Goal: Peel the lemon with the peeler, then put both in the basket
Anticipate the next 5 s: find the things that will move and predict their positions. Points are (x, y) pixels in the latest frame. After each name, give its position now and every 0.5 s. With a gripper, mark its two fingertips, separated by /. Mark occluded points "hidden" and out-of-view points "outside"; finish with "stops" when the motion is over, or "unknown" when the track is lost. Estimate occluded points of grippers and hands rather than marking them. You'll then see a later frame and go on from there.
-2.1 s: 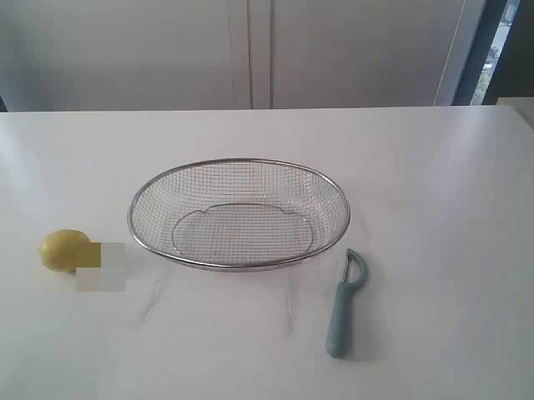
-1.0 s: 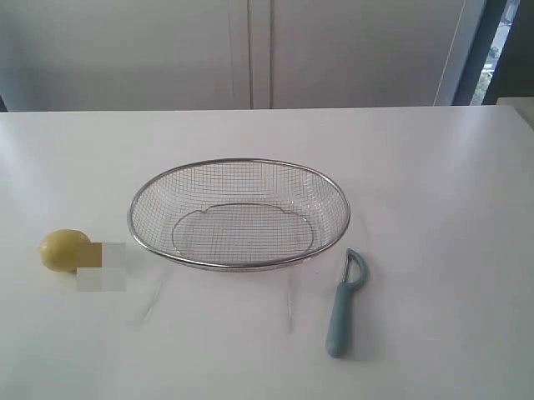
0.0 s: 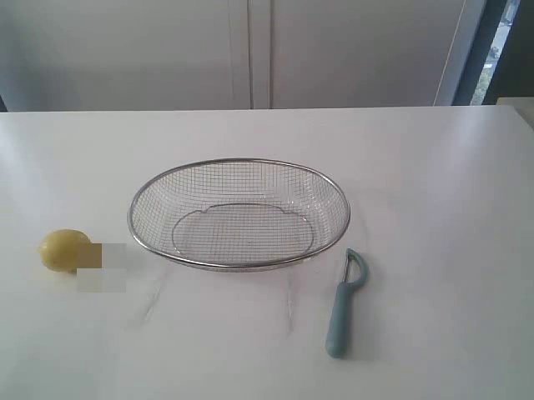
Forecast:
robot's right gripper: outside outside outside outside outside outside outside outside outside (511, 209)/(511, 209) (439, 230)/(439, 230)

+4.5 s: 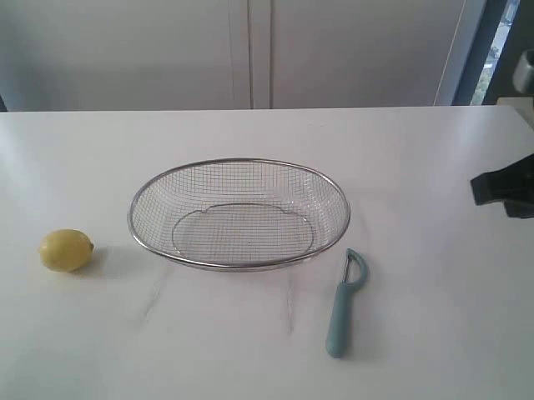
robot's right gripper: (511, 209)/(511, 209) (439, 230)/(439, 230) (374, 228)/(374, 227) (348, 251)/(348, 251) (337, 265)/(367, 264) (334, 275)/(364, 281) (331, 300)/(360, 306) (326, 307)/(363, 316) (321, 306)/(358, 316) stops

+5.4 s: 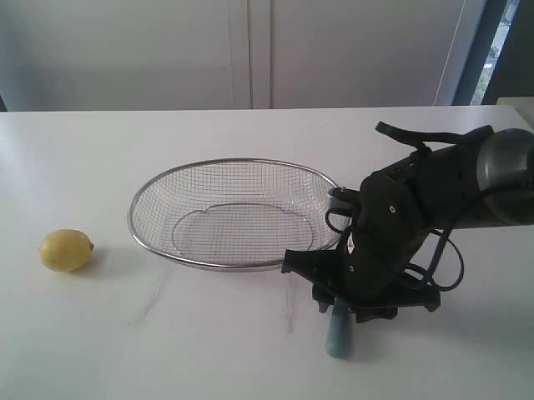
teal peeler: (345, 303) (345, 303) (345, 303) (345, 303) (358, 296) (394, 258) (448, 196) (473, 159) (452, 150) (426, 160) (420, 179)
robot's right gripper: (321, 307)/(358, 317) (321, 307)/(358, 317) (322, 308)/(359, 318) (325, 317)/(359, 326) (332, 319)/(354, 324) (383, 284)/(408, 285) (429, 213)/(456, 207) (457, 171)/(484, 160) (447, 158)/(472, 147) (407, 188)/(429, 179) (409, 206)/(431, 196)

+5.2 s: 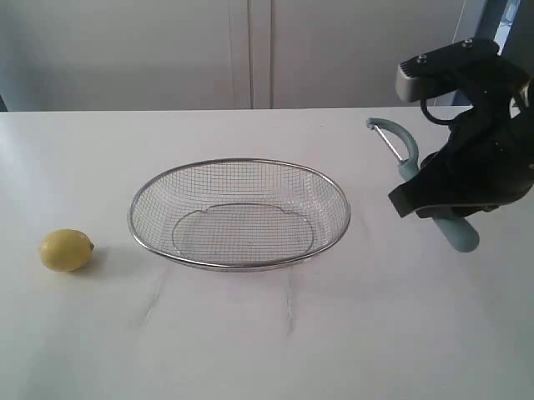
teal peeler: (424, 185) (415, 187) (403, 190) (402, 186) (401, 182) stops
robot's left gripper: outside outside outside outside outside (15, 226)/(83, 237) (25, 227)/(88, 246) (33, 221)/(83, 258) (58, 226)/(83, 282) (55, 220)/(70, 281) (60, 224)/(73, 285)
robot's right gripper: (417, 210)/(439, 200) (402, 220)/(420, 211) (396, 213)/(414, 204) (396, 212)/(414, 203) (396, 208)/(414, 200) stops

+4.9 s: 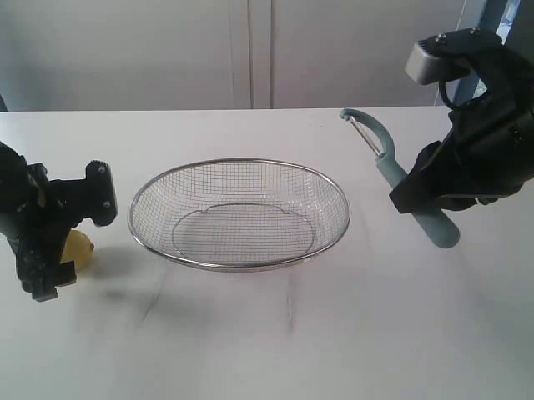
yellow lemon: (66, 250) (66, 250) (66, 250) (66, 250) (66, 244) (66, 200) (103, 161) (178, 157) (185, 153) (191, 148) (189, 143)
teal peeler: (400, 178) (400, 177) (400, 177) (400, 177) (400, 176) (400, 175) (391, 179) (368, 193) (334, 195) (303, 201) (290, 218)
robot's left gripper: (59, 221)/(73, 283) (64, 226)/(74, 287) (66, 223)/(76, 281) (70, 231)/(78, 281) (69, 235)/(76, 279) (50, 184)/(86, 219) (91, 146)/(129, 183) (180, 131)/(202, 189) (195, 123)/(216, 184) (195, 123)/(216, 184) (191, 117)/(214, 176)
robot's right gripper: (395, 205)/(413, 197) (395, 204)/(413, 196) (395, 204)/(413, 196) (395, 204)/(413, 195) (395, 203)/(413, 194) (394, 202)/(412, 194) (393, 198)/(411, 191) (358, 214)/(376, 211) (308, 217)/(323, 217) (298, 218)/(313, 217) (279, 239)/(294, 241)

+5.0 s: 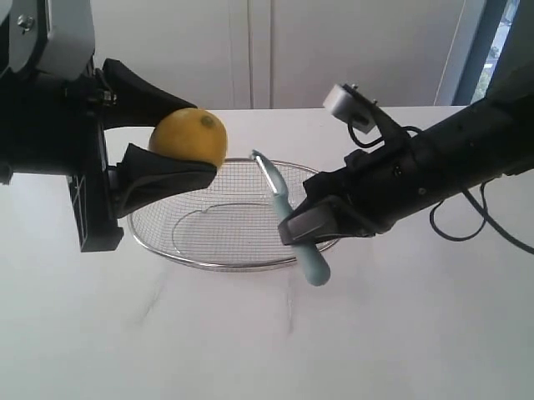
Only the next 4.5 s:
yellow lemon: (189, 143) (187, 140) (184, 137) (180, 131) (178, 129) stops
teal peeler: (290, 218) (269, 228) (242, 206) (232, 193) (230, 183) (246, 156) (286, 117) (275, 144) (229, 202) (221, 206)
robot's left gripper: (191, 117)/(214, 176) (190, 115)/(213, 174) (181, 106)/(208, 163) (178, 105)/(207, 160) stops
robot's right gripper: (279, 239)/(294, 241) (259, 250)/(274, 250) (227, 217)/(240, 223) (220, 206)/(233, 214) (216, 201)/(229, 210) (222, 190)/(235, 197) (289, 116)/(301, 124) (263, 168)/(276, 174) (214, 231)/(229, 235) (210, 227)/(225, 230)

